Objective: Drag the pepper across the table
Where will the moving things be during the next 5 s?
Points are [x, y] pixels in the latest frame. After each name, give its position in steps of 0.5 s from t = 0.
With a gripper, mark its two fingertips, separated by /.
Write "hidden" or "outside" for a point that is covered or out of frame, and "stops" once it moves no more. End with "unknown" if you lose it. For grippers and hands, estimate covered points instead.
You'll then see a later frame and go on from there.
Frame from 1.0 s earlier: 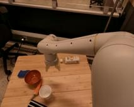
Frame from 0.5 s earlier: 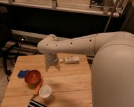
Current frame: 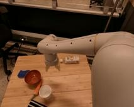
orange pepper: [38, 88] [38, 88] [38, 88] [38, 88] [38, 88] [38, 88] [38, 88] [38, 88] [38, 88] [38, 88] [39, 85]
robot's right gripper: [47, 70]/[60, 69] [47, 70]/[60, 69] [47, 70]/[60, 69] [40, 75]/[53, 73] [36, 81]/[49, 77] [33, 88]/[46, 83] [30, 92]/[43, 87] [30, 93]/[43, 88] [30, 94]/[42, 89] [34, 92]/[40, 90] [36, 90]/[42, 87]

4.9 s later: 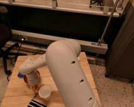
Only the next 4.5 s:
orange pepper: [38, 86] [41, 83] [44, 80] [47, 79] [50, 77] [53, 77] [55, 76] [59, 75] [62, 74] [66, 74]
red bowl: [32, 76] [32, 75] [33, 74] stops
robot's right gripper: [35, 90]/[41, 88] [39, 86]/[45, 84] [42, 83]/[48, 81] [45, 81]/[50, 80] [47, 80]/[52, 79] [51, 79]/[56, 78] [54, 77]/[60, 77] [58, 76]/[63, 76] [61, 76]/[66, 76] [64, 76]/[70, 76]

